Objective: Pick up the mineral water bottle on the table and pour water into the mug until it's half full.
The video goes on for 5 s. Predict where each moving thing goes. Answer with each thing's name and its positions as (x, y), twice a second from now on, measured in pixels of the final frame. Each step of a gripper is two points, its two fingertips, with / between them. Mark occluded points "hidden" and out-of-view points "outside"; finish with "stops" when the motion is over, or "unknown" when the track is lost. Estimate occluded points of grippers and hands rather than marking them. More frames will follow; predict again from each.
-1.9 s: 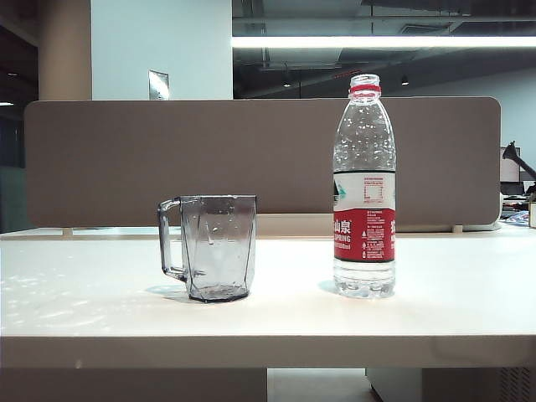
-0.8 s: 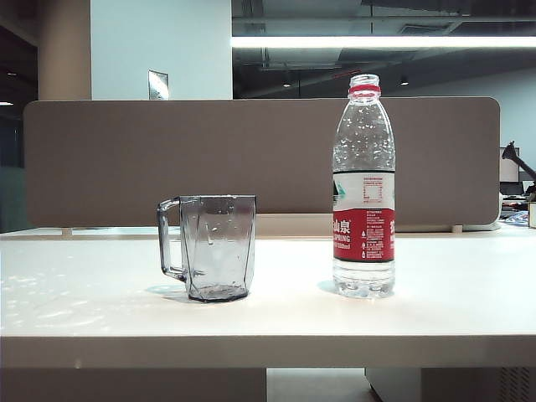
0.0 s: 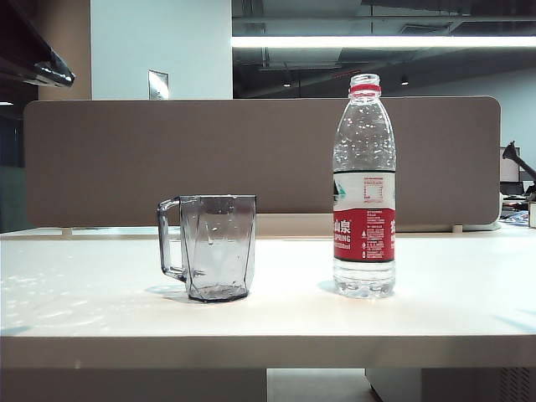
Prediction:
clear water bottle with red label: (364, 188) (364, 188) (364, 188) (364, 188) (364, 188) (361, 188) (357, 188) (353, 185) (353, 186) (344, 173) (340, 175)
robot's right gripper: outside (477, 29)/(496, 35) (456, 143)/(478, 149) (431, 189)/(459, 192) (370, 220)/(427, 224) (329, 224)/(387, 227) (325, 228)/(370, 230) (334, 229)/(363, 226) (362, 233)/(383, 214) (363, 209)/(374, 183) (366, 198)/(367, 169)

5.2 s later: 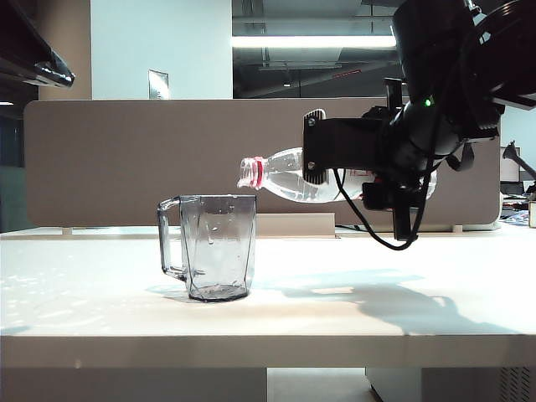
clear water bottle with red label: (338, 176) (337, 162) (335, 156) (333, 143) (336, 142) (337, 142) (337, 142) (333, 140) (331, 133) (335, 122) (375, 152)
robot's right gripper: (367, 198)/(366, 169) (365, 180)/(363, 151) (364, 173)/(360, 144) (360, 158)/(358, 129) (364, 158)/(362, 129) (365, 158)/(362, 129) (364, 158)/(362, 129) (360, 158)/(358, 129) (359, 157)/(360, 128) (345, 156)/(366, 138) (362, 208)/(393, 203)

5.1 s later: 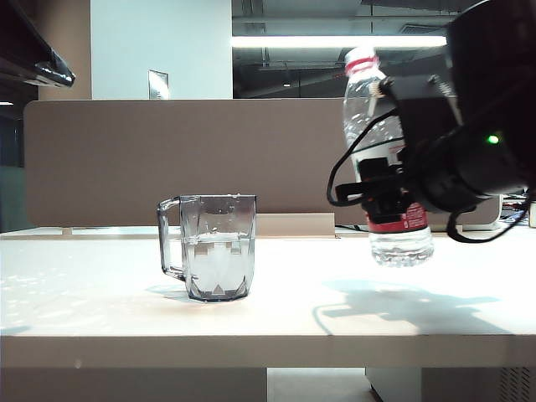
clear water bottle with red label: (384, 158) (389, 167) (389, 172) (386, 180) (384, 186) stops
robot's right gripper: (367, 204)/(398, 200) (366, 217)/(397, 216) (366, 217)/(397, 216) (366, 230)/(397, 230) (343, 232)/(399, 232) (357, 246)/(424, 244) (407, 219)/(480, 214) (472, 127)/(473, 128) (522, 199)/(523, 199) outside outside

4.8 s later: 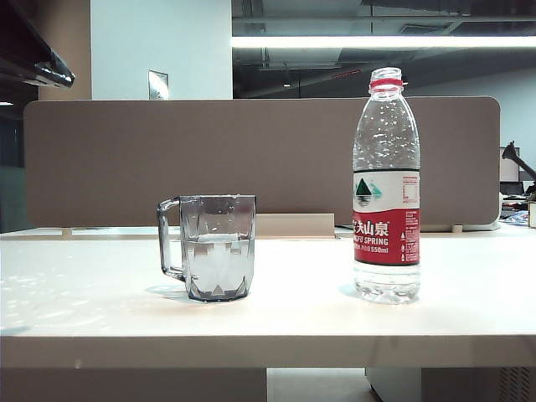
robot's left gripper: (67, 79)/(67, 79) (67, 79)/(67, 79) (67, 79)/(67, 79) (67, 79)/(67, 79) (67, 79)/(67, 79) (67, 79)/(67, 79) (67, 79)/(67, 79) (67, 79)/(67, 79) (67, 79)/(67, 79) (56, 87)/(56, 87) (44, 149)/(44, 149)

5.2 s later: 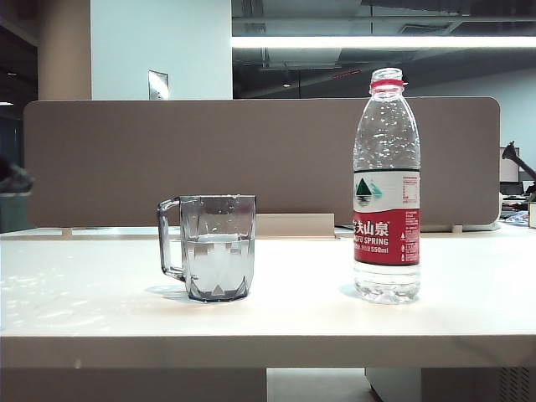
robot's left gripper: (28, 179)/(28, 179) outside outside outside outside outside outside stops

